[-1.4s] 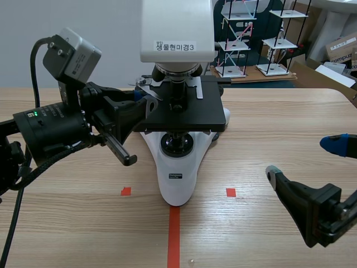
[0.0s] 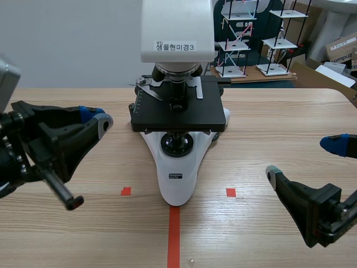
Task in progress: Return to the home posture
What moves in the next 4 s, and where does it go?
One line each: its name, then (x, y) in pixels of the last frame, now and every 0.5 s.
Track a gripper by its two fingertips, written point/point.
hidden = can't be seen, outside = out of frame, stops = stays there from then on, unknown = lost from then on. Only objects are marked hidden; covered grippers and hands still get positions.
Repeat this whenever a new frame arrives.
robot's left gripper: (109, 116)/(110, 117) (53, 160)/(87, 185) (56, 143)/(105, 185) (61, 131)/(108, 173) (61, 127)/(109, 168) stops

